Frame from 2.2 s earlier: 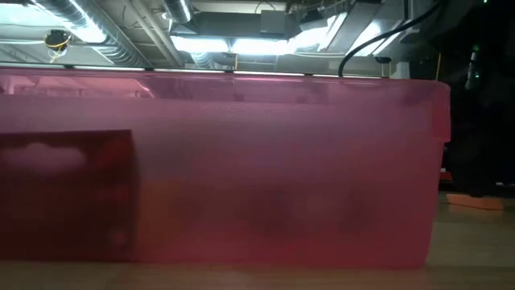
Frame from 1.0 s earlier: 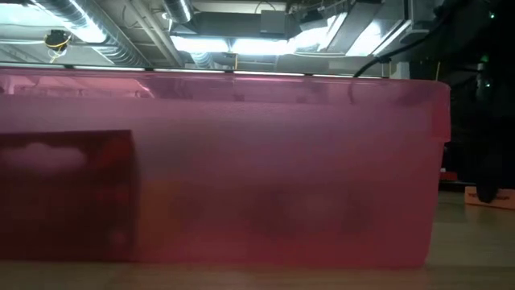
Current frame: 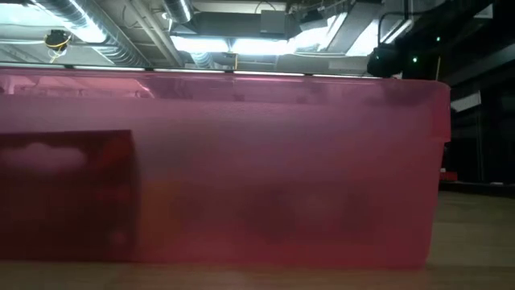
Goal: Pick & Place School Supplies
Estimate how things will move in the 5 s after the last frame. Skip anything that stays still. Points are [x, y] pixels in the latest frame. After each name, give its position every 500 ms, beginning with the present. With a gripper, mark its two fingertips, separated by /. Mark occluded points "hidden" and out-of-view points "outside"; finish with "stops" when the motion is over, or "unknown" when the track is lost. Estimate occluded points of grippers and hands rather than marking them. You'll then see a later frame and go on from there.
right gripper: [396, 165]/[407, 164] [389, 175]/[408, 174] [381, 168]/[403, 166] [374, 175]/[398, 172] [375, 194]/[398, 190] [376, 197]/[397, 193] [374, 194]/[396, 190] [377, 198]/[396, 194] [389, 200]/[403, 195] [386, 198]/[398, 194] [385, 199]/[396, 195]

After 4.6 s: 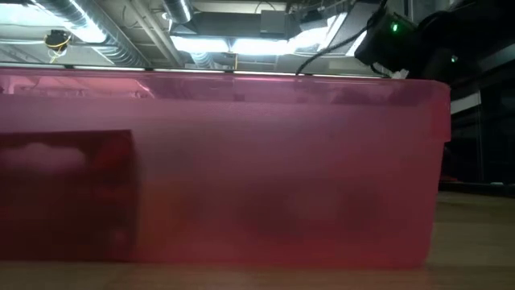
right gripper: [385, 197]/[396, 193] [385, 199]/[396, 195] [370, 189]/[382, 186] [356, 179]/[368, 176] [342, 169]/[354, 167] [340, 174]/[352, 171] [338, 178]/[350, 175] [335, 190]/[348, 187] [333, 184]/[348, 180] [332, 172]/[349, 169] [330, 160]/[350, 157]

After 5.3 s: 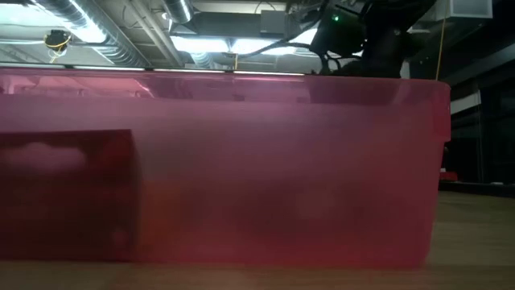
right gripper: [336, 165]/[356, 162] [330, 184]/[350, 180] [326, 193]/[344, 189] [326, 195]/[339, 191] [329, 185]/[341, 182] [343, 179]/[356, 178] [361, 181]/[377, 179] [361, 167]/[380, 166] [333, 131]/[357, 131] [310, 146]/[336, 145] [296, 180]/[322, 176]

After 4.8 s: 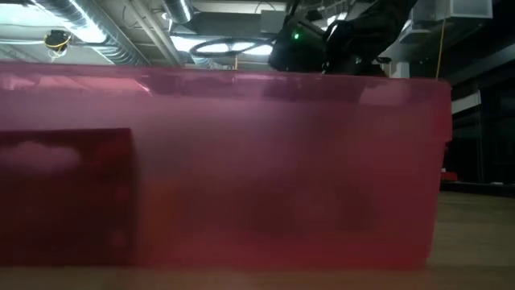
left gripper: outside outside [127, 59]/[175, 18] [154, 62]/[161, 62] [161, 67]/[148, 86] [151, 72]/[138, 90] [146, 65]/[134, 79] [142, 58]/[131, 68] [134, 59]/[121, 68] [125, 62]/[109, 72] [125, 62]/[109, 72]
right gripper: [298, 179]/[323, 176] [296, 178]/[322, 174] [334, 130]/[358, 134] [373, 124]/[394, 132] [382, 132]/[403, 140] [376, 136]/[397, 144] [373, 122]/[391, 132] [370, 107]/[385, 121] [365, 90]/[373, 105] [359, 59]/[358, 77] [363, 37]/[360, 61]

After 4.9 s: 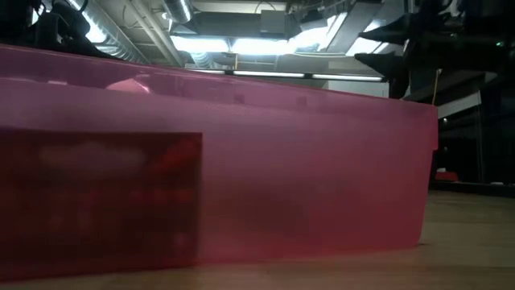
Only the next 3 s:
right gripper: [358, 35]/[354, 56] [377, 44]/[375, 74] [395, 54]/[395, 92] [401, 58]/[403, 99] [400, 67]/[403, 99] [400, 72]/[403, 99] [400, 72]/[403, 99]

